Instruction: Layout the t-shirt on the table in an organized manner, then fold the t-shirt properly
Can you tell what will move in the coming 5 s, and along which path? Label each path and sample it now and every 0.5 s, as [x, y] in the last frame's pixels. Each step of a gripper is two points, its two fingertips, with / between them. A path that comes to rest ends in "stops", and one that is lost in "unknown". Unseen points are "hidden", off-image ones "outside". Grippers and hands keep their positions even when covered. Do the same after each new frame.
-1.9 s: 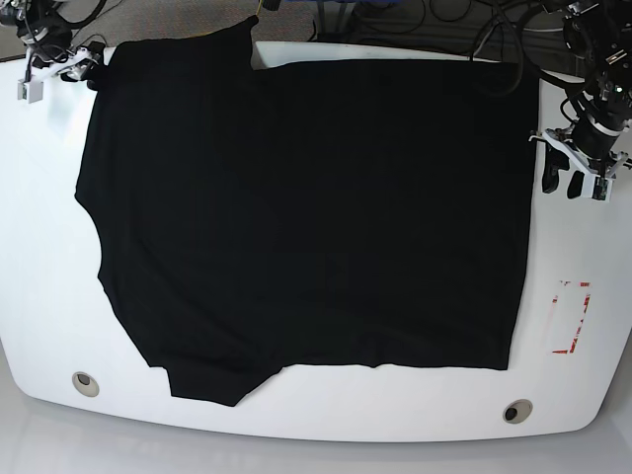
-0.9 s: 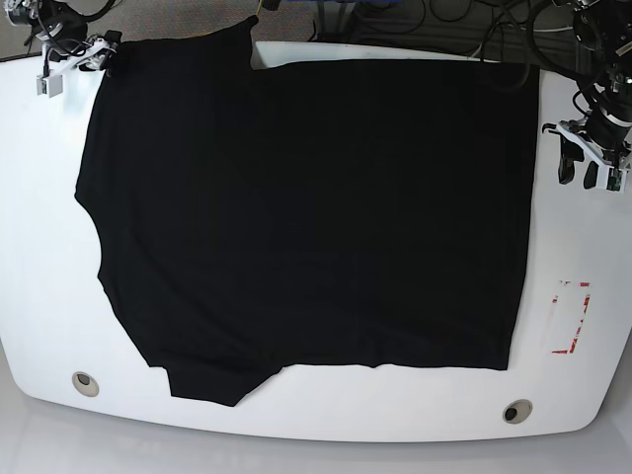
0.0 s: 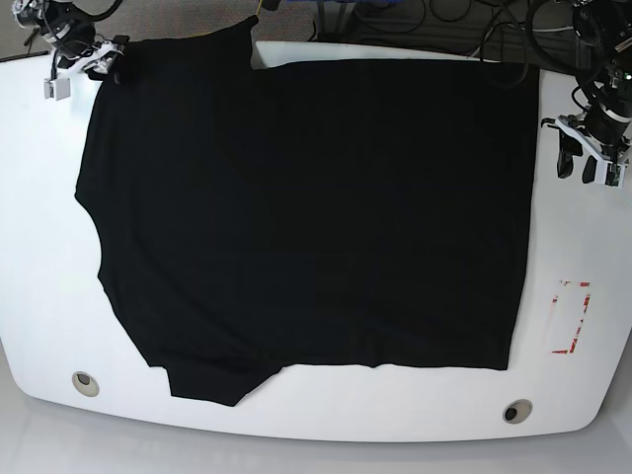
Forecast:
robot's left gripper: [584, 185]/[564, 181] [583, 179]/[563, 174] [589, 161]/[569, 157] [590, 131]/[570, 127] [574, 104]/[555, 100] [572, 97]/[553, 93] [566, 91]/[538, 85] [548, 92]/[520, 84] [540, 93]/[512, 84] [532, 96]/[503, 86] [519, 100]/[504, 94]
robot's right gripper: [134, 80]/[111, 75] [148, 77]/[127, 73] [141, 69]/[139, 68] [140, 68]/[140, 68] [143, 69]/[142, 68] [148, 70]/[147, 70] stops

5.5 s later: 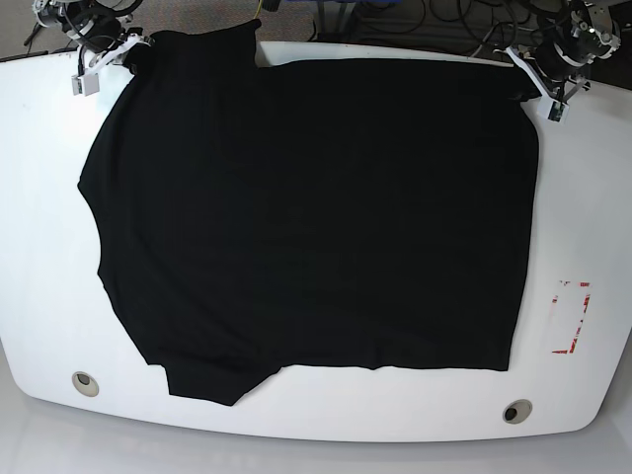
black t-shirt: [307, 213] [307, 215] [307, 217] [307, 218] [301, 236] [301, 257] [302, 266] stops
robot's left gripper: [513, 100]/[510, 99] [515, 105]/[514, 104] [526, 137]/[525, 137] [518, 170]/[517, 170] [514, 215]/[513, 215] [514, 232]/[513, 231] [507, 242]/[506, 242] [507, 248]/[506, 248] [508, 252]/[507, 252] [527, 257]/[502, 253] [535, 272]/[508, 266]
robot's right gripper: [148, 70]/[148, 70] [148, 72]/[147, 72] [144, 82]/[143, 82] [140, 117]/[139, 117] [134, 156]/[134, 156] [124, 187]/[124, 186] [121, 213]/[120, 213] [128, 235]/[128, 235] [125, 237]/[124, 236] [134, 242]/[110, 221] [130, 221]/[96, 205]

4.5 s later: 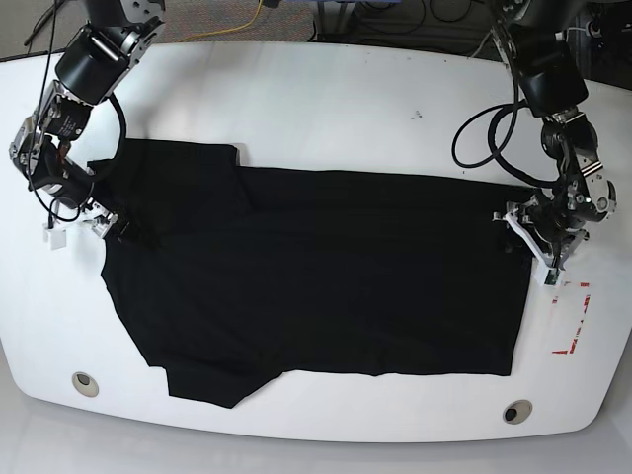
robot's left gripper: [527, 257]/[502, 253] [535, 272]/[508, 266] [536, 281]/[508, 274] [536, 278]/[507, 271] [535, 272]/[507, 265] [535, 273]/[507, 265] [535, 272]/[507, 265] [533, 266]/[506, 259] stops
robot's right gripper: [134, 242]/[110, 221] [130, 221]/[96, 205] [133, 172]/[100, 155] [140, 167]/[110, 151] [147, 170]/[119, 154] [157, 169]/[130, 153] [157, 159]/[144, 152] [154, 159]/[153, 159] [162, 187]/[161, 187] [171, 241]/[170, 241] [189, 273]/[188, 273]

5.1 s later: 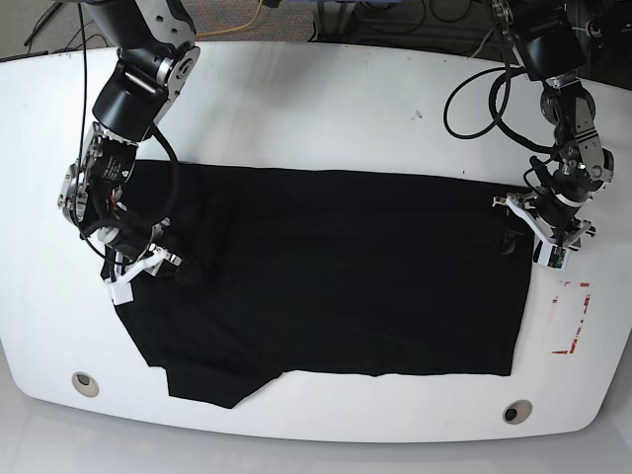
robot's left gripper: [534, 263]/[507, 256] [535, 263]/[507, 256] [535, 263]/[507, 256] [535, 263]/[507, 256] [549, 282]/[520, 275] [549, 286]/[520, 278] [548, 285]/[519, 278] [548, 285]/[519, 278] [547, 279]/[518, 272] [586, 271]/[557, 268] [582, 231]/[553, 226]
robot's right gripper: [195, 279]/[194, 279] [220, 313]/[220, 312] [213, 327]/[205, 322] [192, 315]/[162, 297] [136, 272]/[97, 265] [113, 224]/[69, 222] [113, 201]/[68, 202] [117, 192]/[75, 189] [111, 197]/[93, 196] [105, 198]/[102, 198] [110, 198]/[106, 198]

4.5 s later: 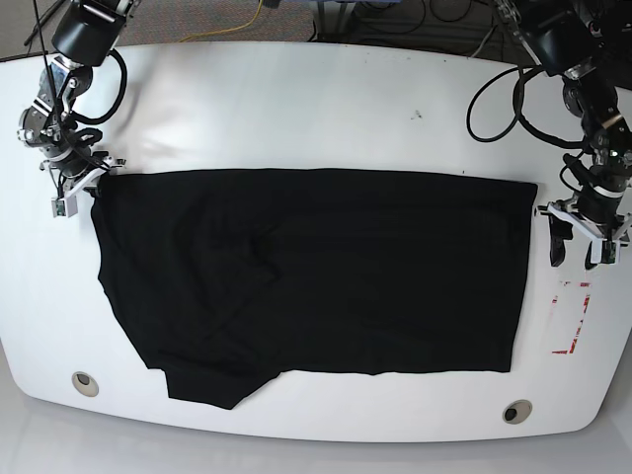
black t-shirt: [304, 276] [304, 276] [304, 276] [304, 276] [304, 276] [304, 276] [305, 276] [306, 276] [307, 278] [305, 276] [299, 241]
robot's left gripper: [586, 271]/[557, 268] [582, 231]/[553, 226] [559, 218]/[522, 208] [541, 216]/[504, 204] [529, 210]/[493, 197] [530, 210]/[494, 198] [539, 207]/[504, 197] [541, 208]/[506, 201] [517, 207]/[513, 206] [515, 204]/[513, 203] [513, 167]/[511, 166]
robot's right gripper: [105, 198]/[102, 198] [110, 198]/[106, 198] [110, 198]/[107, 198] [110, 199]/[107, 198] [110, 199]/[107, 198] [110, 199]/[107, 199] [110, 199]/[107, 198] [110, 199]/[107, 199] [111, 199]/[108, 198] [111, 188]/[108, 188] [99, 143]/[96, 143]

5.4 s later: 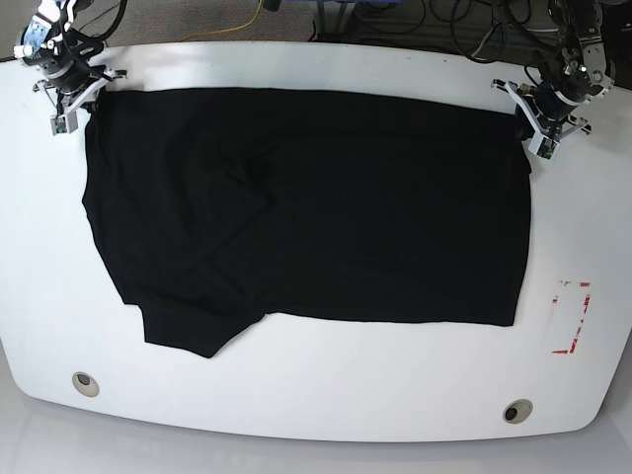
black t-shirt: [299, 210] [303, 184] [307, 181] [311, 179] [315, 179] stops
robot's left gripper: [515, 133]/[512, 132] [525, 109]/[522, 108] [525, 106]/[522, 104] [542, 115]/[520, 103] [567, 135]/[544, 124] [563, 162]/[539, 150] [578, 215]/[553, 205] [580, 290]/[554, 286] [573, 325]/[548, 324] [562, 325]/[538, 325] [555, 319]/[532, 318]
robot's right gripper: [101, 110]/[97, 110] [97, 88]/[94, 88] [97, 87]/[94, 87] [106, 89]/[77, 91] [106, 110]/[66, 116] [98, 140]/[58, 146] [104, 198]/[64, 204] [117, 264]/[80, 267] [143, 310]/[109, 310] [154, 320]/[124, 312] [155, 294]/[124, 289]

